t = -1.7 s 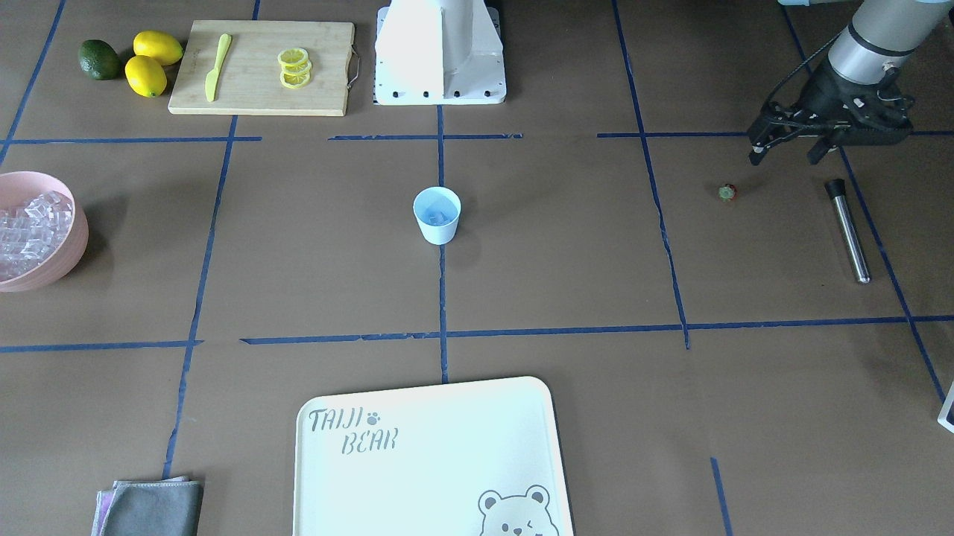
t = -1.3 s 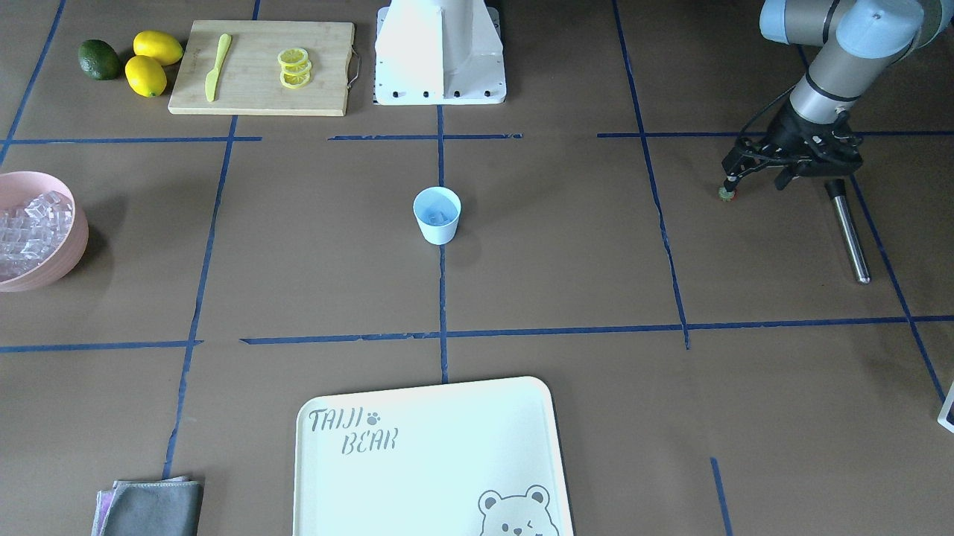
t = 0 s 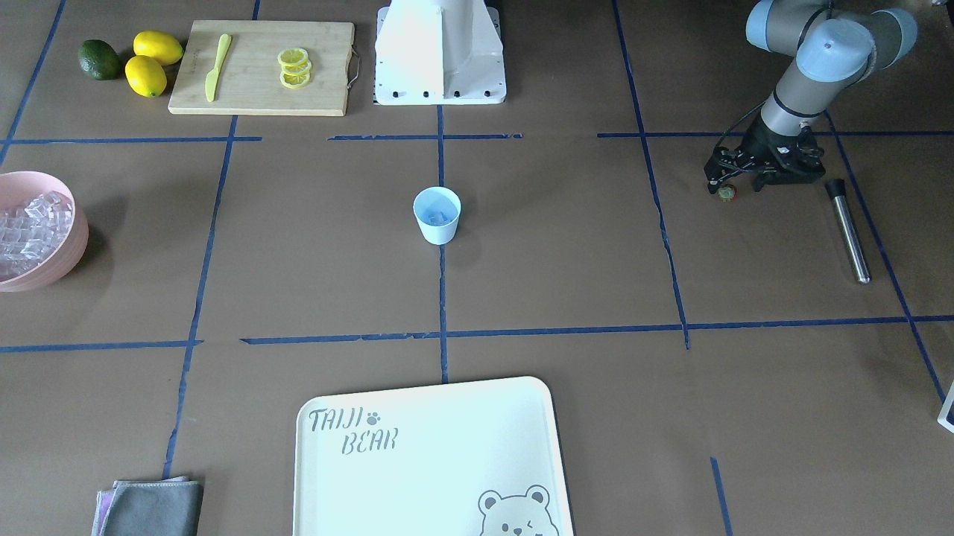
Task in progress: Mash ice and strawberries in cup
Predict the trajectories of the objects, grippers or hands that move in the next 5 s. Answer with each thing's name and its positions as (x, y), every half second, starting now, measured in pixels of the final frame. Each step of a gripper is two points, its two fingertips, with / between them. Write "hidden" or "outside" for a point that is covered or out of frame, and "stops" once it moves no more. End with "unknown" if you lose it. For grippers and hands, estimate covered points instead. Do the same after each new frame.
strawberry: (726, 192) (726, 192) (708, 179) (688, 165) (661, 154) (577, 171) (493, 188) hidden hidden hidden hidden
robot's left gripper: (751, 190)/(709, 192) (747, 195)/(709, 196) (738, 197)/(715, 198) (727, 184)/(711, 184) (669, 152)/(650, 154) (591, 156)/(571, 158) (498, 193)/(477, 195) (459, 199)/(439, 201) (449, 198)/(430, 200) (449, 197)/(423, 198) (465, 194)/(412, 196)

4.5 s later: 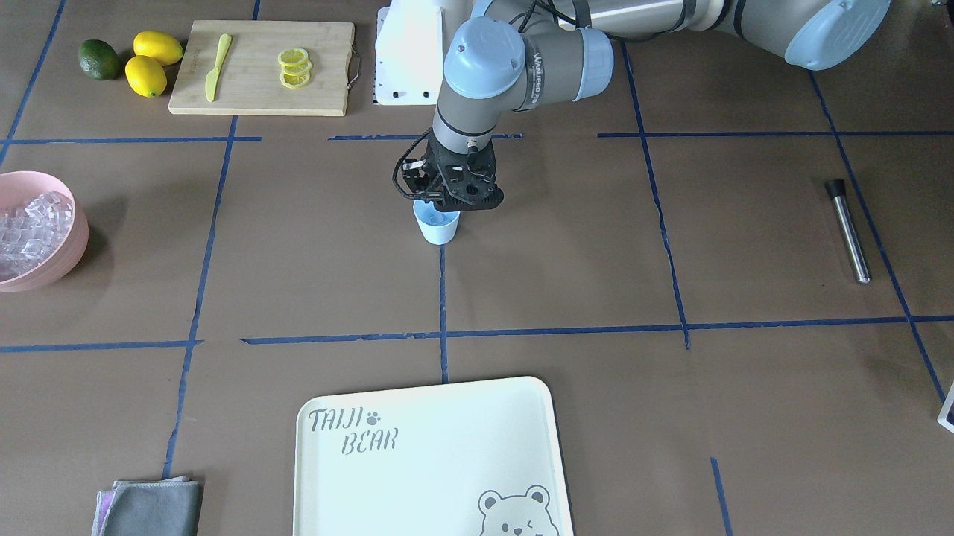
robot's left gripper: (447, 197)/(425, 198) (464, 194)/(412, 196) (514, 204)/(459, 207) (628, 209)/(571, 207) (768, 232)/(707, 226) (894, 231)/(832, 227) (911, 241)/(857, 237) (909, 254)/(862, 255) (886, 252)/(841, 253) (879, 251)/(834, 252) (874, 253)/(834, 254)

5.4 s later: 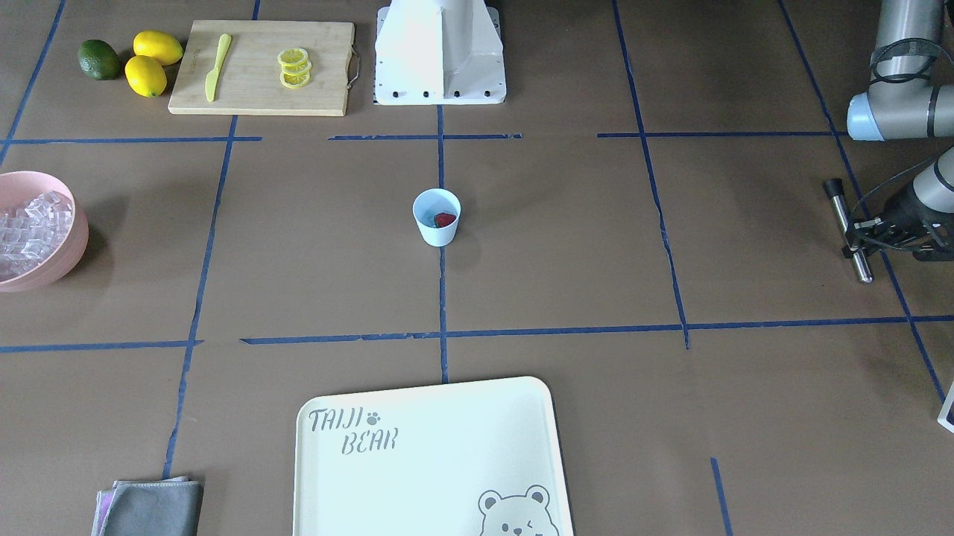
steel muddler with black tip: (848, 229) (833, 225) (795, 217) (709, 201) (623, 184) (558, 175) (550, 183) (521, 179) (476, 167) (453, 168) (444, 176)
robot's left gripper: (858, 255)/(844, 256) (847, 256)/(833, 255) (824, 244)/(807, 238) (780, 232)/(759, 223) (632, 208)/(612, 196) (542, 172)/(526, 156) (553, 187)/(537, 172) (508, 164)/(492, 150) (472, 157)/(457, 143) (450, 163)/(436, 149) (444, 171)/(430, 157)

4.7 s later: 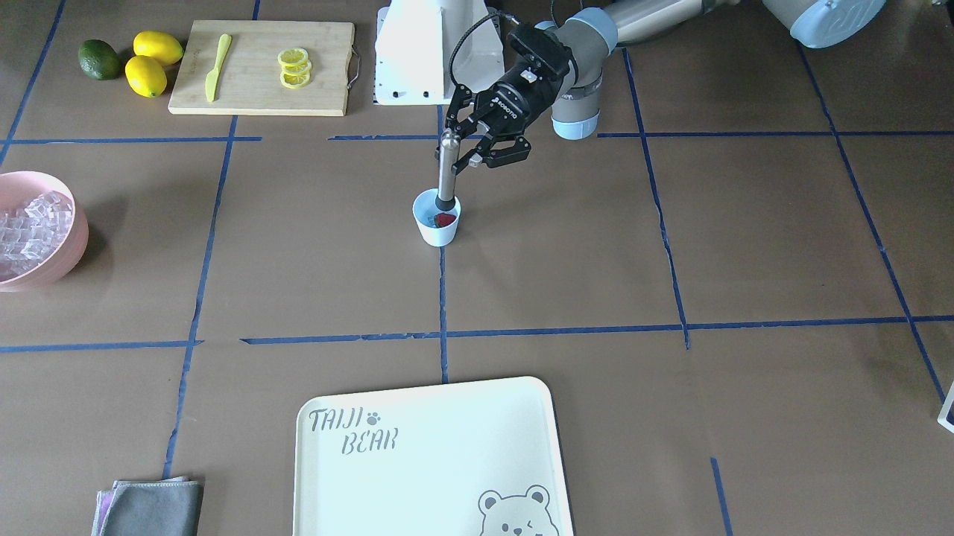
steel muddler with black tip: (447, 173) (443, 179) (439, 185) (436, 188) (433, 178) (430, 161) (508, 182) (620, 217) (723, 240) (795, 212) (830, 200)
robot's left gripper: (448, 169)/(434, 155) (443, 172)/(429, 159) (435, 177)/(422, 164) (437, 186)/(423, 174) (434, 179)/(420, 166) (431, 151)/(417, 137) (471, 164)/(455, 146) (608, 246)/(593, 228) (744, 273)/(733, 264) (828, 240)/(820, 238) (843, 229)/(833, 227)

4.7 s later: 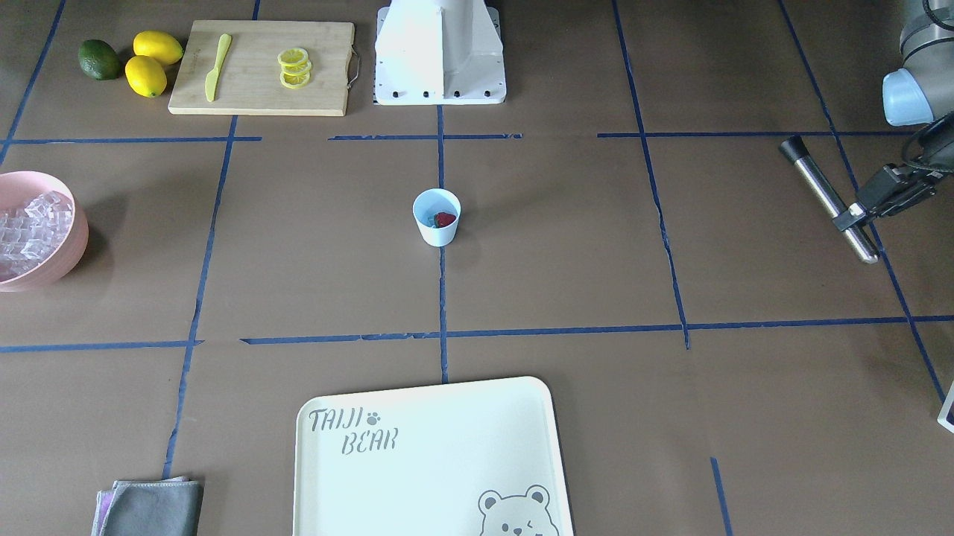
robot's left gripper: (841, 230)/(833, 229) (842, 232)/(831, 230) (845, 228)/(832, 227) (839, 230)/(825, 229) (848, 231)/(834, 230) (853, 231)/(835, 230) (880, 229)/(833, 227) (923, 216)/(874, 210) outside outside outside

